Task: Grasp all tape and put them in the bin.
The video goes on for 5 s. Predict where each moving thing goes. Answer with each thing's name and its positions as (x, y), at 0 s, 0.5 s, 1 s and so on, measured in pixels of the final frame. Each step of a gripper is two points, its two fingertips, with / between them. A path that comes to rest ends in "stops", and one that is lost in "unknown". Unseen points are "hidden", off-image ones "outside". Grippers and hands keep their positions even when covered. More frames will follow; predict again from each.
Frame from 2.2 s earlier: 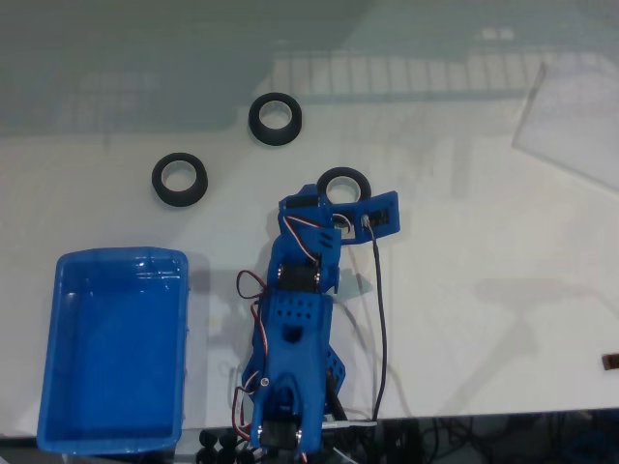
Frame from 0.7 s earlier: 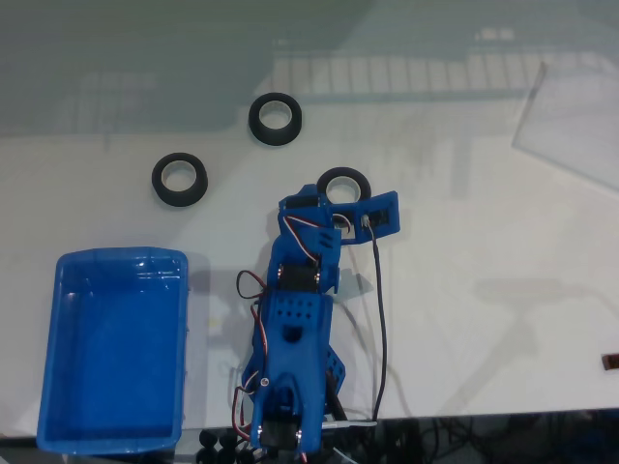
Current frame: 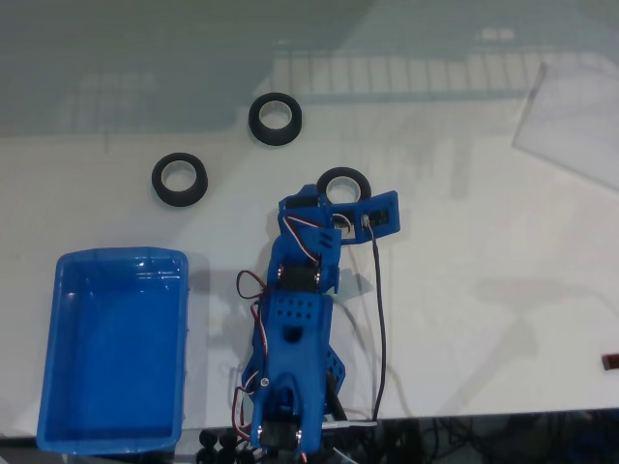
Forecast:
black tape roll: (343, 192) (343, 192) (343, 192) hidden hidden hidden hidden (304, 153) (187, 223) (94, 286) (96, 317)
gripper: (320, 191)/(320, 191) (321, 192)/(307, 191) (330, 215)/(300, 206) (336, 220)/(308, 208) (339, 220)/(312, 209) (339, 220)/(326, 215) (348, 205)/(343, 203) (308, 149)/(302, 148) (178, 192)/(173, 196) (117, 284)/(115, 291) (121, 307)/(115, 327)

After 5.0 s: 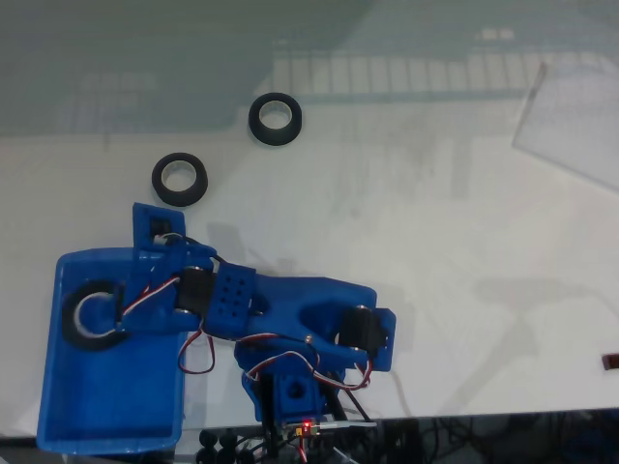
black tape roll: (95, 315) (112, 336) stops
black tape roll: (275, 119) (275, 119) (275, 119) (275, 119) hidden hidden hidden hidden hidden hidden (90, 311)
gripper: (123, 308)/(119, 323) (122, 278)/(103, 312) (207, 170)/(173, 180) (271, 133)/(239, 127) (279, 137)/(249, 131) (281, 141)/(255, 136) (281, 142)/(271, 141) (282, 127)/(277, 126) (217, 123)/(211, 124) (131, 240)/(127, 245) (116, 307)/(114, 313)

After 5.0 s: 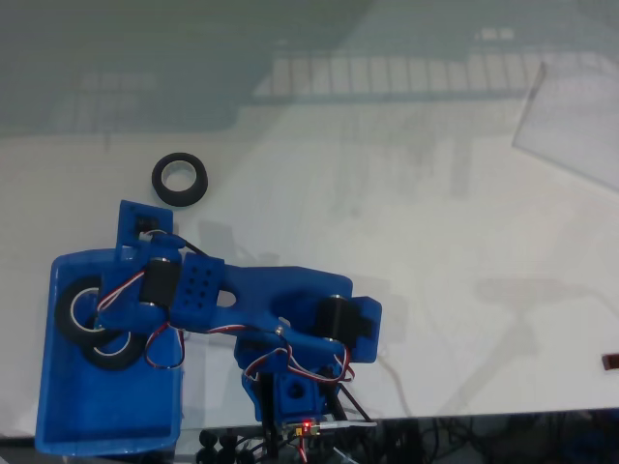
black tape roll: (90, 311) (90, 304) (89, 300) (88, 302) (88, 302) (88, 302) (88, 302) (88, 302) (88, 302) (88, 302) (76, 319)
black tape roll: (180, 179) (180, 179) (180, 179) (180, 179) (180, 179) (166, 182) (142, 186) (119, 190) (89, 334) (111, 353) (118, 355)
gripper: (116, 307)/(114, 313) (109, 280)/(90, 314) (184, 197)/(154, 213) (205, 190)/(178, 202) (203, 195)/(178, 207) (195, 194)/(191, 197) (195, 162)/(190, 164) (134, 203)/(130, 207) (110, 328)/(110, 335) (122, 333)/(120, 356) (111, 292)/(97, 330)

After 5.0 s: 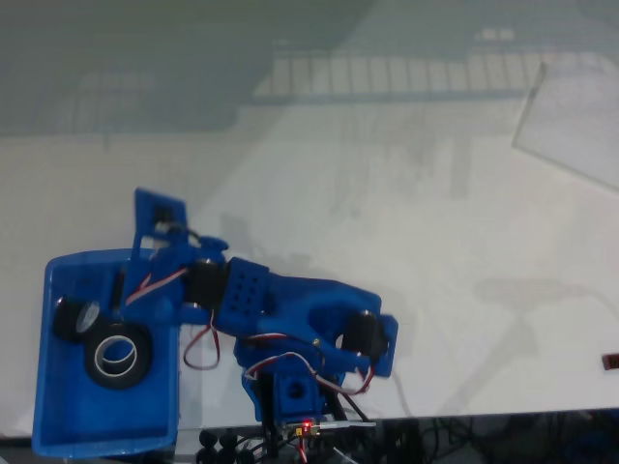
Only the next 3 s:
gripper: (111, 292)/(97, 330) (216, 149)/(181, 161) (274, 175)/(243, 182) (287, 195)/(265, 199) (290, 197)/(290, 197) stops

